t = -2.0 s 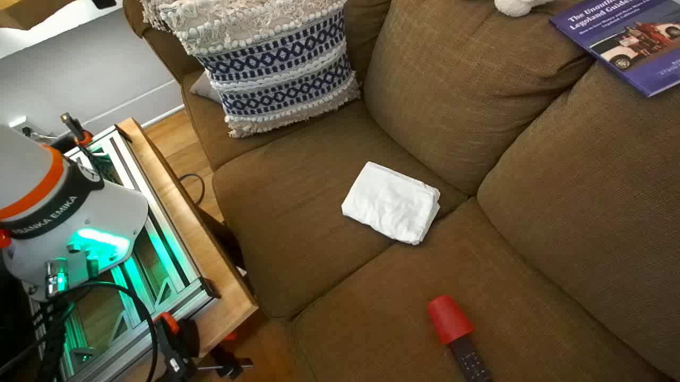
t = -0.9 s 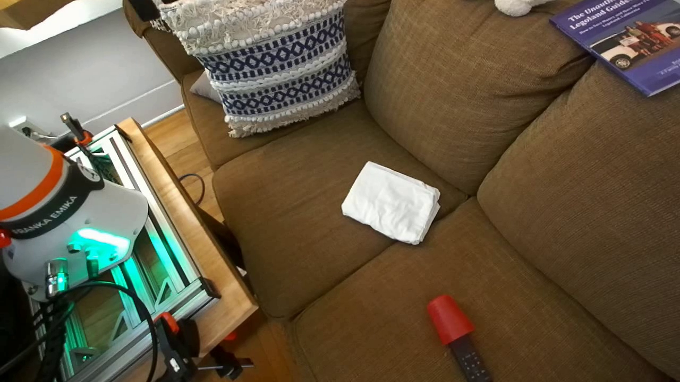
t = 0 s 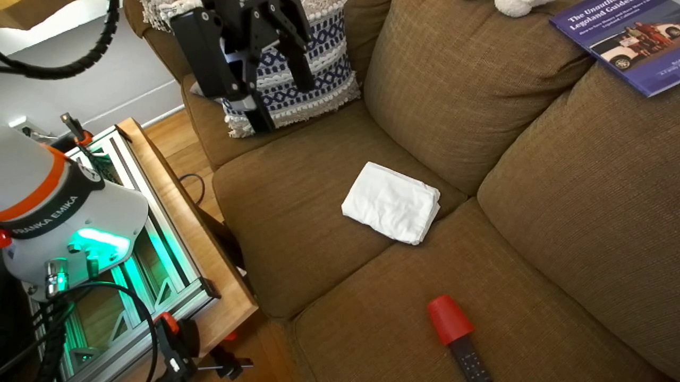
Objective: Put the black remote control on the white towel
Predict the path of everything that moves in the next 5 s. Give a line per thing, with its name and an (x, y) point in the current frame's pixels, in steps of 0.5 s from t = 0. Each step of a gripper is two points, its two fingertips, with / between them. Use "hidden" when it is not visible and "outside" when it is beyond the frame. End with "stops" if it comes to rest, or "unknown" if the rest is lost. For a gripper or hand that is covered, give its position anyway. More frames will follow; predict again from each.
gripper: (270, 128)/(308, 91) (318, 134)/(367, 88) (426, 257)/(492, 203) (384, 278)/(447, 260) (385, 276)/(448, 264) (394, 302)/(438, 296) (430, 365)/(466, 342) (432, 337)/(473, 321) (442, 369)/(486, 352) outside/(483, 364) outside/(491, 357)

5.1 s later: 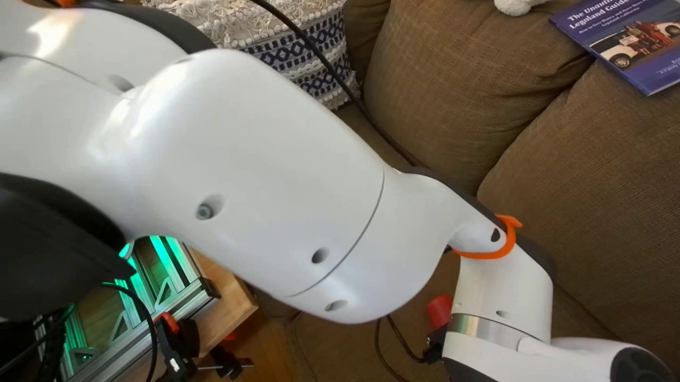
gripper: outside/(488, 358) (439, 377)/(472, 353) (441, 376)/(475, 352) (446, 366)/(479, 342) (446, 369)/(478, 345) (440, 364)/(473, 342) (435, 362)/(465, 343) (438, 360)/(467, 342) (442, 356)/(475, 335) (441, 360)/(471, 341) (449, 354)/(462, 346)

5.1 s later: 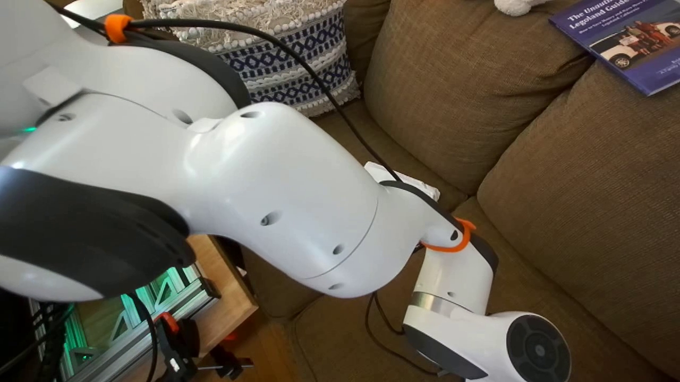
gripper: (451, 354)/(461, 348) (465, 367)/(470, 363) outside (462, 380)/(481, 365) (460, 380)/(485, 358) (455, 368)/(486, 341) (442, 358)/(470, 331) (440, 352)/(462, 331) (446, 354)/(466, 333) (442, 333)/(459, 310) (432, 319)/(449, 293)

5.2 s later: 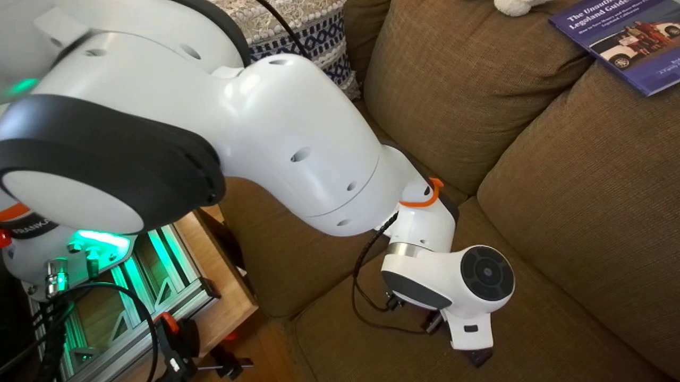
black remote control: (463, 333) (465, 333) (468, 332) (476, 317) (487, 292) (499, 267) (431, 242) hidden hidden hidden (390, 190)
gripper: (430, 322)/(450, 292) (440, 328)/(463, 300) (446, 328)/(461, 314) (480, 352)/(496, 338) (521, 367)/(538, 349) (492, 276)/(501, 256) (425, 252)/(429, 233) (383, 222)/(381, 202) (384, 215)/(381, 196) (394, 192)/(391, 176) (388, 196)/(387, 182)

